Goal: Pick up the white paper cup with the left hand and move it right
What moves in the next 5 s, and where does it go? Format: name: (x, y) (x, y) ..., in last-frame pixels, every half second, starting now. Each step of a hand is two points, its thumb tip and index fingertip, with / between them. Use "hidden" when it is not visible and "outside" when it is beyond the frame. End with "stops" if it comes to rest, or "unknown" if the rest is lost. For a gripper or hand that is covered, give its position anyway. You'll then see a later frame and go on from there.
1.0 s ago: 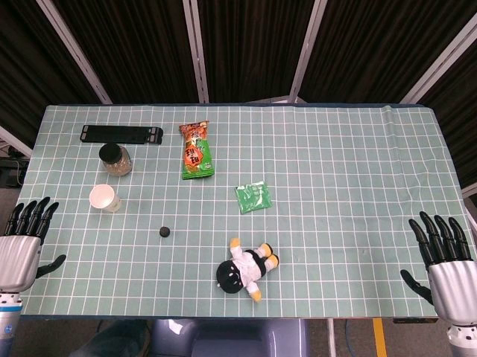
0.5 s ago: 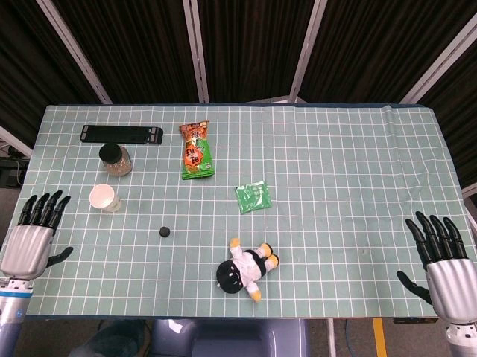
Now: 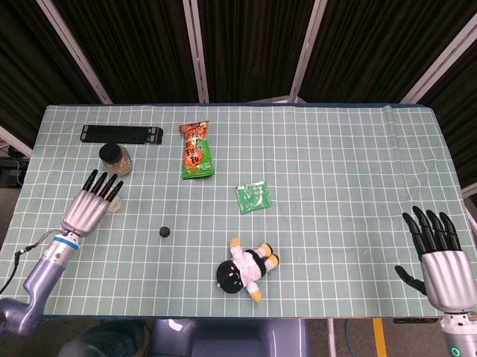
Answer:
white paper cup: (105, 199) (105, 199) (109, 201) (124, 211) (132, 211) (136, 204) (134, 206) (135, 208) (150, 207) (161, 218) (165, 224)
left robot hand: (108, 210)/(122, 181) (108, 210)/(122, 189) (110, 212)/(119, 192) (123, 221)/(118, 197) (124, 228)/(117, 180) (120, 229)/(141, 187) (145, 218)/(162, 191) (140, 218)/(154, 194) (154, 217)/(153, 192) (163, 225)/(159, 201) (167, 231)/(165, 200)
right robot hand: (396, 267)/(404, 213) (396, 265)/(403, 212) (396, 264)/(403, 212) (396, 265)/(402, 213) (398, 265)/(405, 212) (397, 265)/(405, 211) (404, 263)/(414, 209) (402, 263)/(411, 209) stops

